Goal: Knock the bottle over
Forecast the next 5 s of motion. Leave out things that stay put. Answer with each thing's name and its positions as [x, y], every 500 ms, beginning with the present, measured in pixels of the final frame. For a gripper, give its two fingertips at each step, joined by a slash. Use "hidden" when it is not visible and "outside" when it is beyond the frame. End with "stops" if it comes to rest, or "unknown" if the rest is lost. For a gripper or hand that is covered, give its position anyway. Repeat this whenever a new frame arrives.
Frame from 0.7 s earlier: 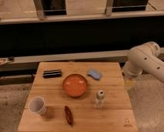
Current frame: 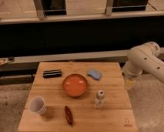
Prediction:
small white bottle: [100, 99] [100, 99] [100, 99] [100, 99] [100, 99] [100, 99] [100, 99] [100, 99] [99, 99] [98, 100] [95, 102]
robot's right gripper: [127, 96]/[122, 77] [127, 96]/[122, 77] [127, 96]/[122, 77] [126, 98]/[121, 79] [124, 102]/[118, 83] [121, 105]/[114, 86] [117, 106]/[110, 88] [114, 105]/[108, 90] [109, 99]/[107, 95] [103, 99]/[103, 98] [100, 101]/[99, 99]

